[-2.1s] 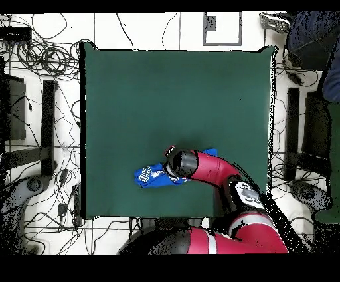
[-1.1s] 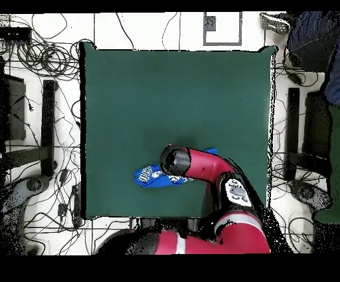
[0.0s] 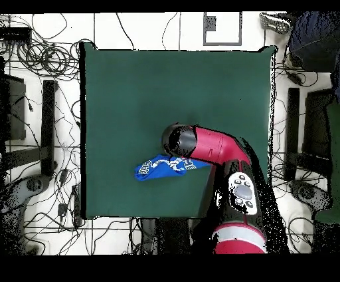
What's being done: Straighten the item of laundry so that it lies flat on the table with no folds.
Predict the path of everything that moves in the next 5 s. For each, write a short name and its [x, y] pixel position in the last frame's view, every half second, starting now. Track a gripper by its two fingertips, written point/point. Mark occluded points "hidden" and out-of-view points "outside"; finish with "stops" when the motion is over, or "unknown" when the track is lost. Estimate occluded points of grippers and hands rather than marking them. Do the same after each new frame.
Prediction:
blue printed T-shirt: [176, 158] [176, 157] [176, 156] [175, 155] [174, 151] [172, 147] [172, 143] [171, 139] [170, 137] [169, 135] [166, 130]
gripper: [187, 134]/[187, 134] [187, 132]/[187, 132] [186, 132]/[186, 132] [183, 130]/[183, 130] [178, 128]/[178, 128] [177, 124]/[177, 124] [177, 119]/[177, 119] [175, 115]/[175, 115] [175, 113]/[175, 113] [170, 110]/[170, 110] [164, 104]/[164, 104]

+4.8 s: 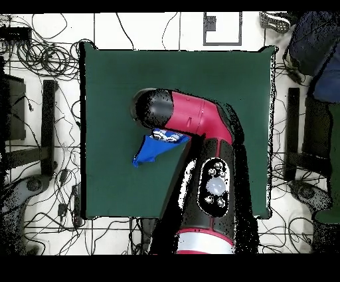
blue printed T-shirt: [167, 132] [165, 128] [164, 127] [165, 119] [165, 115] stops
gripper: [165, 105]/[165, 105] [163, 101]/[163, 101] [162, 101]/[163, 102] [158, 97]/[167, 105] [158, 97]/[167, 105] [160, 98]/[169, 106] [164, 111]/[170, 119] [175, 118]/[181, 127] [179, 117]/[184, 126] [174, 114]/[179, 123] [163, 111]/[168, 120]

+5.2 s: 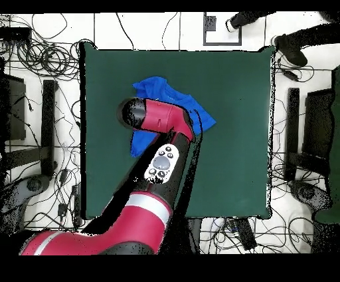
gripper: [160, 111]/[165, 120] [156, 110]/[161, 119] [158, 113]/[162, 122] [159, 118]/[163, 127] [159, 118]/[164, 126] [159, 118]/[164, 127] [159, 119]/[164, 127] [160, 120]/[163, 126] [163, 123]/[163, 123] [163, 123]/[163, 123] [166, 128]/[166, 128]

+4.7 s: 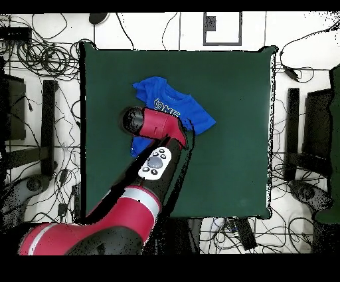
blue printed T-shirt: [165, 115] [166, 116] [167, 116] [167, 117] [168, 117] [169, 118] [170, 119] [170, 119] [172, 122] [179, 130] [182, 136]
gripper: [163, 123]/[163, 123] [167, 129]/[167, 129] [174, 133]/[174, 133] [174, 135]/[174, 135] [174, 138]/[174, 138] [180, 142]/[180, 142] [182, 146]/[182, 146] [181, 150]/[181, 150] [183, 154]/[183, 154] [193, 162]/[193, 162] [197, 169]/[197, 169]

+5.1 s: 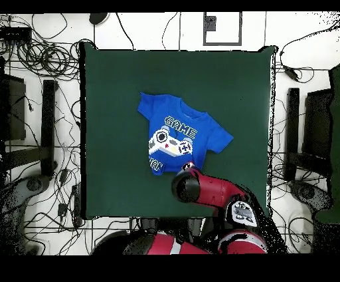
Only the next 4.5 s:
blue printed T-shirt: [183, 137] [183, 138] [186, 144] [191, 150] stops
gripper: [198, 170]/[198, 170] [197, 171]/[197, 171] [204, 174]/[204, 174] [214, 180]/[214, 180] [210, 179]/[213, 183] [208, 177]/[215, 184] [208, 177]/[215, 184] [212, 176]/[218, 184] [211, 168]/[218, 176] [208, 162]/[214, 170]

